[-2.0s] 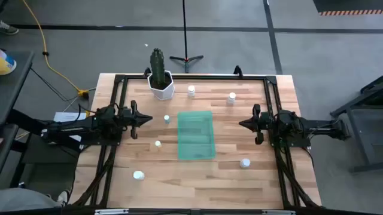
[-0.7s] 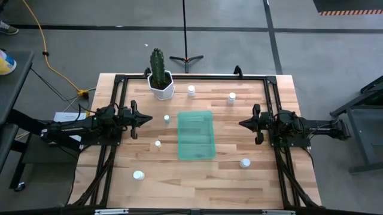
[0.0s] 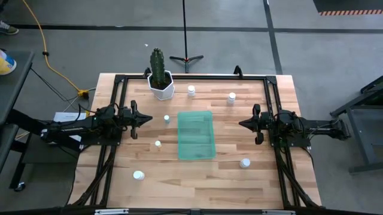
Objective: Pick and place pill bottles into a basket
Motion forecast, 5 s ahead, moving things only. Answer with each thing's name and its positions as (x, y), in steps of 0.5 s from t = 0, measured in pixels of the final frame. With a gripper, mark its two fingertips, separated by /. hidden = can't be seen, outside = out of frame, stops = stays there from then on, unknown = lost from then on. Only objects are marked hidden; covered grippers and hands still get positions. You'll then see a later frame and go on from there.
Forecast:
robot's left gripper: (152, 117)/(153, 119) (152, 117)/(153, 119) (152, 117)/(153, 119) (152, 117)/(152, 118) (149, 106)/(148, 108) stops
robot's right gripper: (239, 123)/(239, 123) (239, 123)/(239, 123) (239, 120)/(239, 120) (241, 111)/(241, 111) (247, 101)/(247, 100) (238, 98)/(242, 95) (231, 89)/(238, 88) (229, 90)/(237, 89) (228, 93)/(236, 92) (227, 97)/(235, 95) (228, 96)/(236, 95)

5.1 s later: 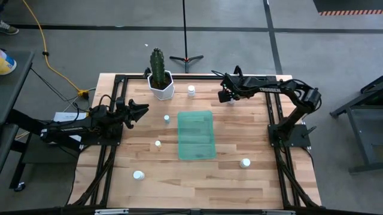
white pill bottle: (231, 99) (232, 99) (232, 99) (232, 99) (229, 98) hidden hidden hidden hidden hidden (202, 118)
robot's right gripper: (228, 97)/(235, 95) (229, 97)/(235, 96) (229, 97)/(235, 96) (229, 99)/(234, 98) (221, 97)/(226, 95) (209, 104)/(214, 101) (200, 113)/(205, 109) (200, 118)/(205, 114) (198, 119)/(204, 114) (193, 118)/(199, 112) (192, 108)/(199, 101)

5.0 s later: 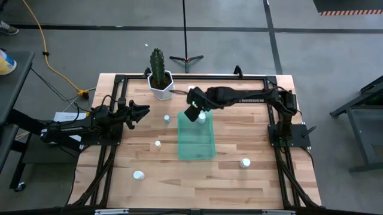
robot's right gripper: (192, 108)/(199, 101) (185, 89)/(194, 83) (186, 90)/(195, 86) (186, 91)/(194, 86) (186, 92)/(195, 87) (187, 91)/(193, 88) (189, 91)/(193, 88) (190, 93)/(194, 91) (188, 98)/(192, 95) (186, 112)/(190, 109) (184, 119)/(189, 115)

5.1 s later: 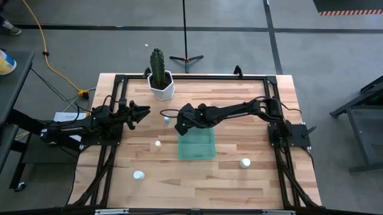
robot's right gripper: (184, 119)/(189, 115) (182, 119)/(188, 115) (182, 120)/(188, 115) (180, 115)/(185, 108) (185, 122)/(186, 114) (189, 125)/(191, 119) (224, 155)/(222, 148) (243, 164)/(243, 156) (245, 166)/(244, 156) stops

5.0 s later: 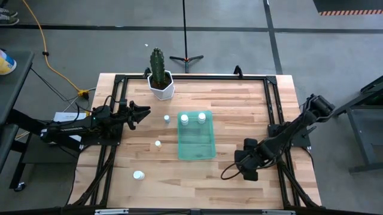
white pill bottle: hidden hidden hidden hidden hidden (209, 129) (204, 119) (205, 126) (205, 130) stops
robot's right gripper: (244, 168)/(244, 156) (245, 167)/(245, 158) (245, 166)/(245, 160) (241, 164)/(241, 158) (225, 150)/(226, 144) (209, 129)/(210, 124) (203, 120)/(204, 114) (205, 129)/(206, 123) (206, 134)/(206, 129) (205, 137)/(206, 128) (200, 112)/(200, 103)

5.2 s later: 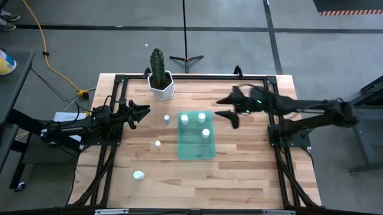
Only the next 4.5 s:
robot's left gripper: (150, 106)/(150, 110) (150, 106)/(150, 110) (150, 108)/(150, 113) (155, 102)/(156, 109) (152, 126)/(152, 135) (141, 155)/(140, 165) (140, 167)/(139, 178) (138, 166)/(137, 182) (138, 168)/(137, 182) (139, 170)/(137, 182)
robot's right gripper: (215, 112)/(216, 103) (235, 117)/(235, 111) (238, 112)/(238, 112) (237, 115)/(237, 114) (237, 116)/(237, 116) (236, 118)/(236, 117) (236, 118)/(236, 118) stops

